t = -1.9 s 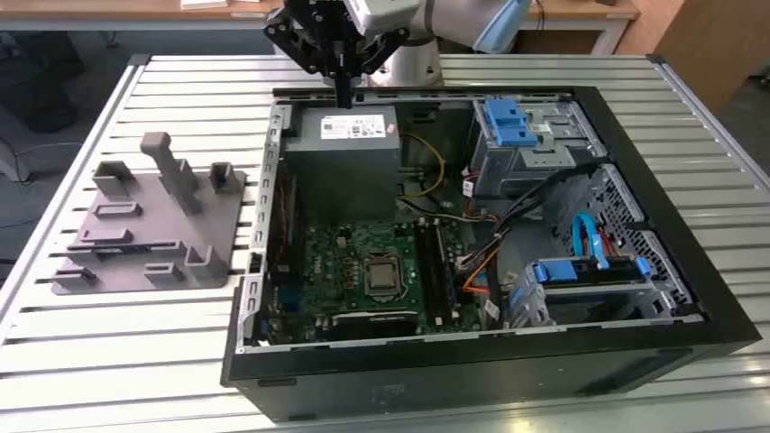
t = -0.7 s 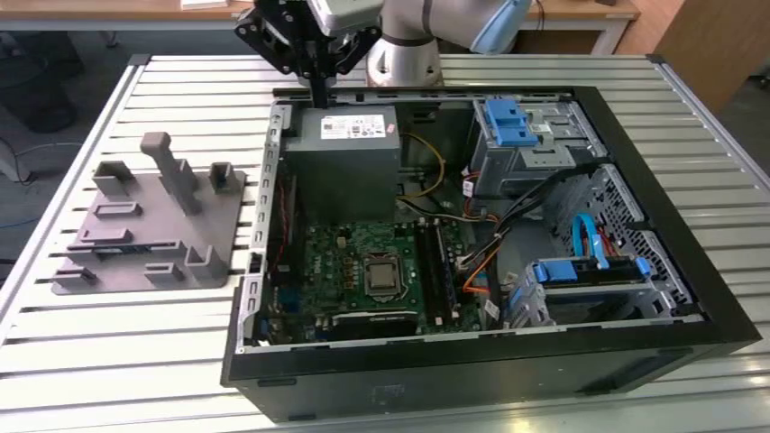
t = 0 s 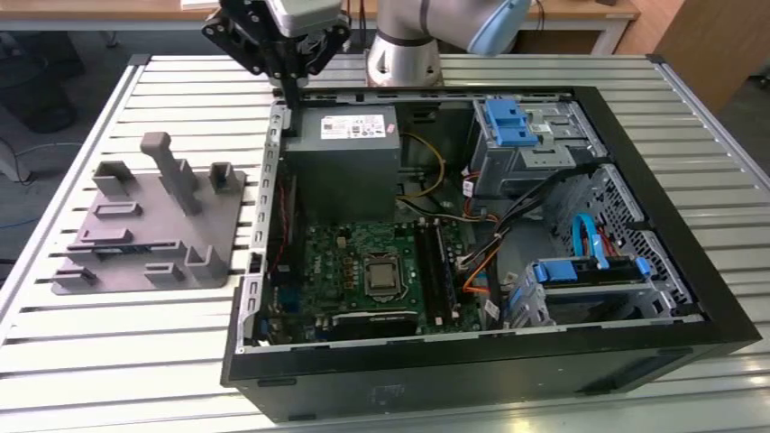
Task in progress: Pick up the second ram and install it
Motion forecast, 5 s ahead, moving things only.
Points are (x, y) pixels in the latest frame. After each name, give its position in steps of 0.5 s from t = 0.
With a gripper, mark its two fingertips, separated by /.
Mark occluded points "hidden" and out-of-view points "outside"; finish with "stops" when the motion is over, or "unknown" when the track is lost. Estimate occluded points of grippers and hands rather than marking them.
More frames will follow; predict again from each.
gripper: (295, 107)/(295, 107) (276, 107)/(276, 107) (261, 108)/(261, 108) (249, 108)/(249, 108) (236, 108)/(235, 108) (223, 109)/(223, 109) (212, 110)/(212, 110) (203, 110)/(203, 110) (194, 111)/(194, 111) (183, 112)/(183, 112) (172, 112)/(171, 112)

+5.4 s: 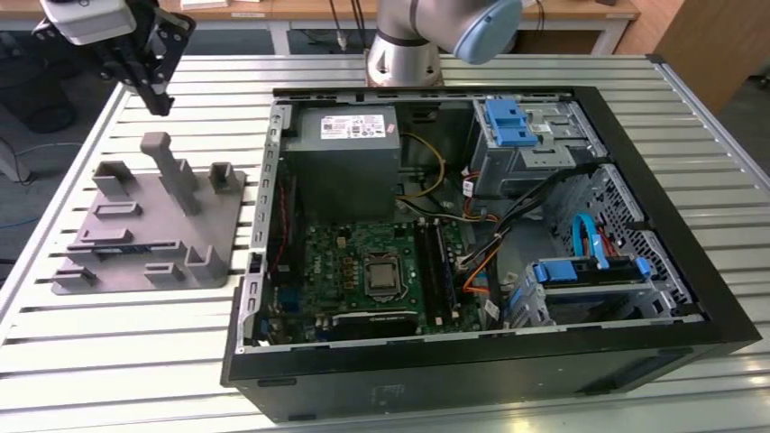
gripper: (163, 113)/(163, 113) (153, 114)/(153, 114) (144, 115)/(144, 115) (135, 116)/(134, 116) (124, 118)/(123, 118) (113, 123)/(113, 123) (108, 129)/(108, 129) (102, 133)/(101, 133) (92, 139)/(92, 139) (86, 145)/(86, 145) (83, 150)/(82, 150)

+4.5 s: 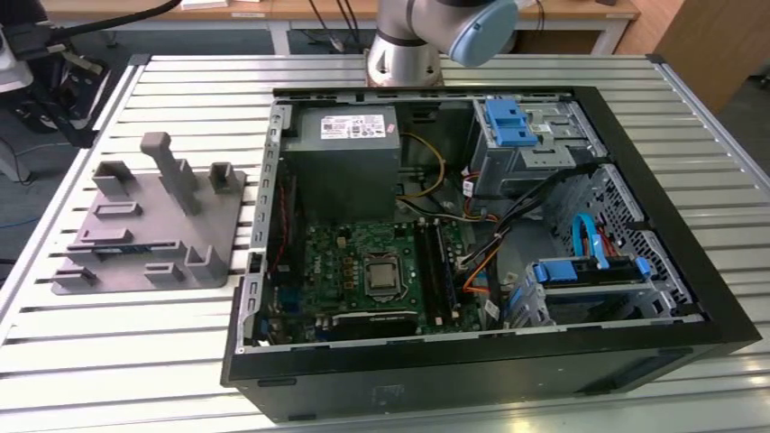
gripper: (86, 145)/(86, 145) (83, 150)/(82, 150) (81, 154)/(80, 154) (80, 158)/(79, 158) (79, 161)/(79, 161) (78, 163)/(78, 163) (78, 167)/(78, 167) (77, 170)/(77, 170) (76, 173)/(76, 173) stops

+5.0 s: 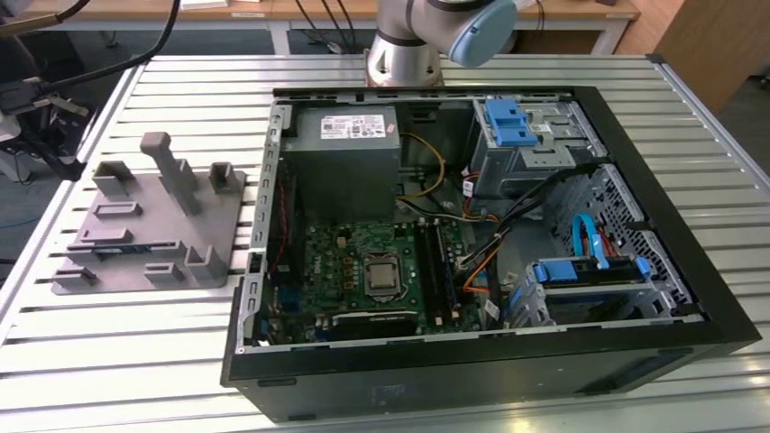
gripper: (75, 178)/(74, 178) (74, 181)/(73, 181) (73, 183)/(73, 183) (73, 186)/(72, 186) (73, 189)/(72, 189) (72, 192)/(72, 192) (72, 194)/(72, 194) (72, 197)/(71, 197) (71, 199)/(71, 199) stops

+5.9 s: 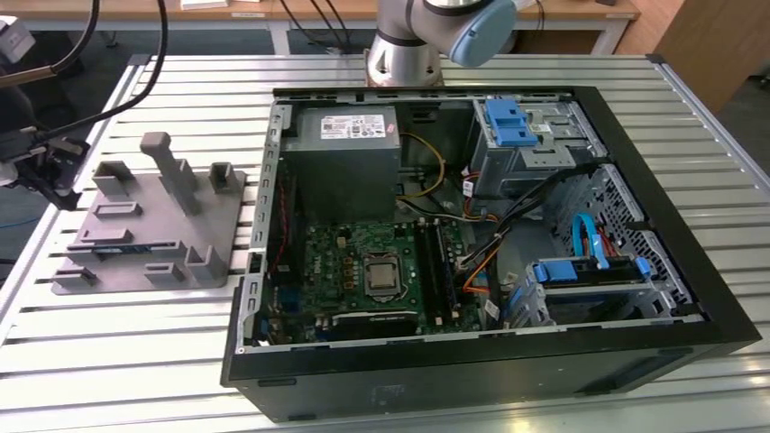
gripper: (70, 208)/(70, 208) (71, 210)/(71, 210) (73, 214)/(73, 214) (77, 218)/(77, 218) (81, 220)/(81, 220) (92, 222)/(92, 222) (100, 225)/(100, 225) (105, 230)/(105, 230) (109, 234)/(109, 234) (112, 238)/(112, 238) (113, 239)/(113, 239)

